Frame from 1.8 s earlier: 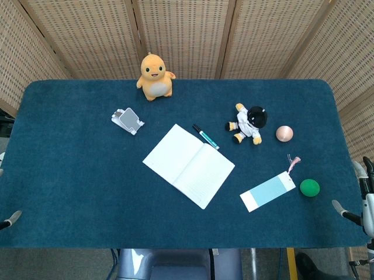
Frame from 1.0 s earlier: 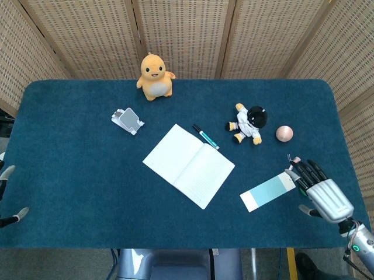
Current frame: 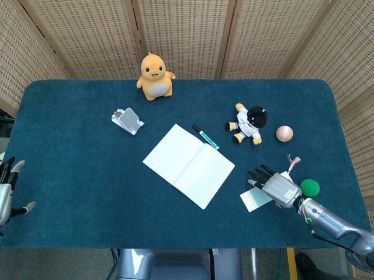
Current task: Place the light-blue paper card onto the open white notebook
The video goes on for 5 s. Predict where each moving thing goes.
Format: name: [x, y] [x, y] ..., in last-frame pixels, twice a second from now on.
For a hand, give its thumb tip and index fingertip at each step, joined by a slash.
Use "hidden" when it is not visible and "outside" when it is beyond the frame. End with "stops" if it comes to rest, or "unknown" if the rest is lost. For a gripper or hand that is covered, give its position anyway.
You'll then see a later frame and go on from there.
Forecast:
light-blue paper card with tassel: [268, 191] [268, 191] [268, 191] [268, 191] [268, 191] [268, 191] [267, 191] [265, 190] [259, 179] [238, 151] [207, 143]
right robot hand: [273, 202]/[248, 181] [273, 202]/[250, 183] [270, 201]/[249, 184] [268, 200]/[249, 184] [267, 200]/[248, 184] [265, 199]/[248, 185] [261, 197]/[248, 186] [256, 193]/[247, 186] [248, 181]/[242, 175] [225, 156]/[219, 149] [190, 151]/[185, 145]

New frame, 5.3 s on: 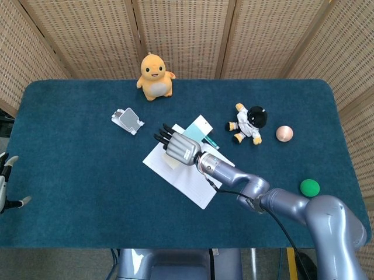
light-blue paper card with tassel: [187, 142] [186, 148] [185, 153] [179, 155] [179, 155] [179, 155] [179, 156] stops
right robot hand: [168, 152]/[164, 146] [167, 159]/[163, 155] [165, 164]/[161, 160] [165, 164]/[153, 155] [178, 163]/[165, 149] [183, 167]/[172, 155] [187, 168]/[177, 156] [188, 170]/[178, 159] stops

